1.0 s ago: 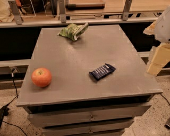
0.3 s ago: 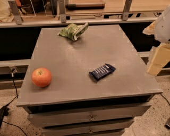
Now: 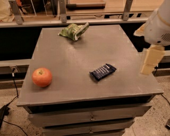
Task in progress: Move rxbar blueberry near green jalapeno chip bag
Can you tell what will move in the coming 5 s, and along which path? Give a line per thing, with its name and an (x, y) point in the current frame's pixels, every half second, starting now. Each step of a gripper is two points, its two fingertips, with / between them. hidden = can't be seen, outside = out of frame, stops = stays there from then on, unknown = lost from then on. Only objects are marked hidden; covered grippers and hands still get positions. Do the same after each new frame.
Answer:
dark blue rxbar blueberry: (103, 72) (103, 72) (103, 72) (103, 72) (103, 73) (103, 74) (107, 64) (111, 49) (112, 34) (112, 31) (107, 28)
robot gripper with tan fingers: (144, 75)/(134, 35) (132, 77)/(116, 42) (123, 79)/(105, 50) (116, 82)/(98, 58) (110, 79)/(99, 63) (109, 77)/(102, 68) (113, 67)/(106, 58) (116, 53)/(110, 45) (116, 38)/(112, 30) (117, 35)/(112, 27) (111, 33)/(108, 25)

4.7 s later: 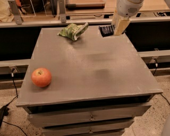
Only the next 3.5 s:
dark blue rxbar blueberry: (112, 31) (105, 26) (94, 25) (85, 25) (84, 25) (83, 31) (82, 37) (82, 41)
robot gripper with tan fingers: (116, 35)/(112, 27) (109, 32)/(106, 24) (97, 31)/(95, 24) (88, 31)/(87, 24) (86, 30)/(86, 24) (87, 34)/(86, 24) (88, 38)/(86, 23) (89, 40)/(86, 23)

